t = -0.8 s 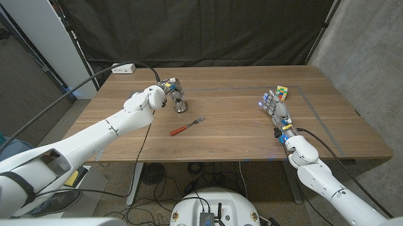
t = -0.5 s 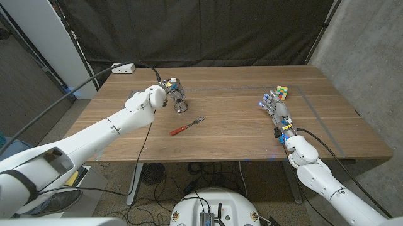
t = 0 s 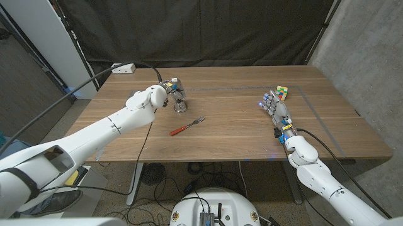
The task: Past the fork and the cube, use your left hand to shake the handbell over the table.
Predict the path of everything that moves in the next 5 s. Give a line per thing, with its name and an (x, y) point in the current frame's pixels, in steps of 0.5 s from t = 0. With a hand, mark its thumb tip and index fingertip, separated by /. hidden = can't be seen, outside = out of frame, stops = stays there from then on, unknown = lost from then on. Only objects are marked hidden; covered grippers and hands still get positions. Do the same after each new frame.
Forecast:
left robot hand: (183, 99)/(183, 95) (184, 100)/(183, 94) (186, 99)/(184, 92) (186, 97)/(185, 89) (190, 90)/(185, 83) (189, 84)/(184, 79) (184, 80)/(179, 77) (180, 76)/(175, 74) (167, 75)/(164, 76) (157, 79)/(160, 83) (154, 82)/(158, 87)

